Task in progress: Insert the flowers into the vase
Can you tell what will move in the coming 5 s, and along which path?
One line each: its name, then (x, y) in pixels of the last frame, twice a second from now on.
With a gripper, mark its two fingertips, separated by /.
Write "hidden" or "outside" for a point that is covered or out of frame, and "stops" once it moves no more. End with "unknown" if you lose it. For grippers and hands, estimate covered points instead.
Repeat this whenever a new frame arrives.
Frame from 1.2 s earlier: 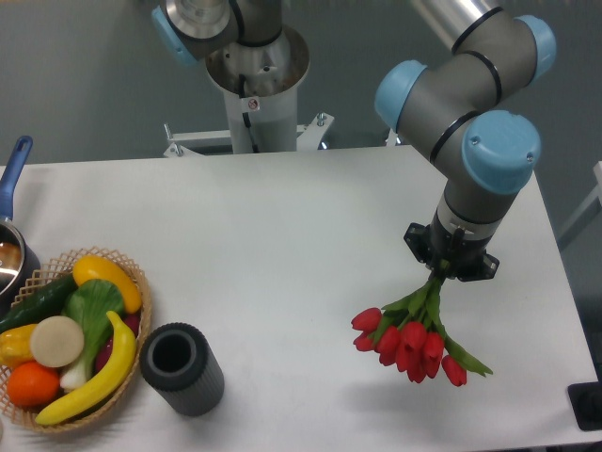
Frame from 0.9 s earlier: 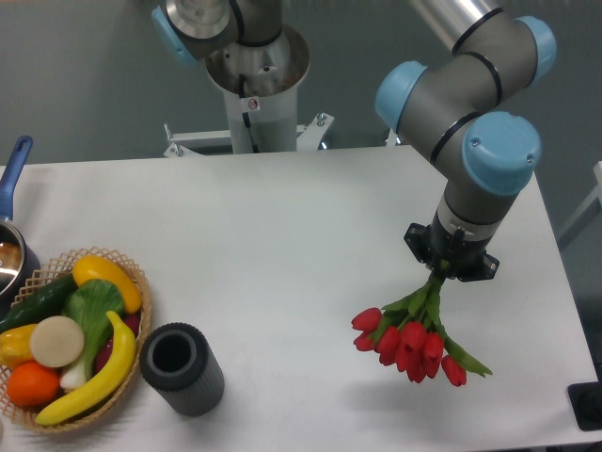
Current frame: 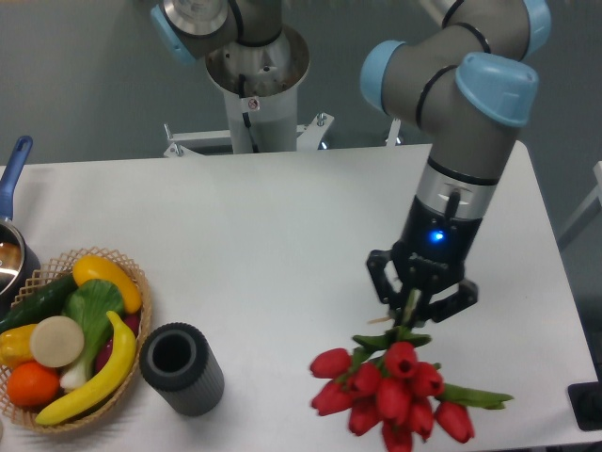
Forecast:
red tulip bouquet: (397, 377) (259, 374) (165, 334) (116, 299) (84, 308) (64, 326) (75, 331) (88, 335) (110, 339) (125, 338) (137, 335)
dark grey ribbed vase: (182, 369) (182, 369) (182, 369) (182, 369) (182, 369) (182, 369) (182, 369) (184, 368) (190, 363) stops
gripper: (403, 339)/(403, 339) (276, 355)/(276, 355) (199, 329)/(199, 329) (158, 313)/(158, 313) (120, 336)/(120, 336) (103, 349)/(102, 347) (109, 354)/(108, 351) (136, 351)/(132, 344) (157, 351)/(152, 342) (169, 361)/(156, 338) (184, 365)/(155, 313)

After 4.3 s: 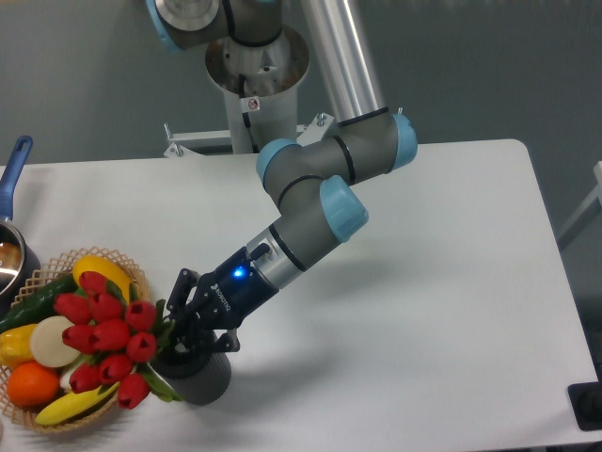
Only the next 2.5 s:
red tulip bouquet: (119, 339) (132, 336) (144, 333) (153, 331) stops
gripper: (164, 356)/(157, 344) (180, 367)/(153, 318) (188, 364)/(158, 312) (201, 354)/(169, 304) (280, 324)/(233, 279) (395, 292)/(337, 266)

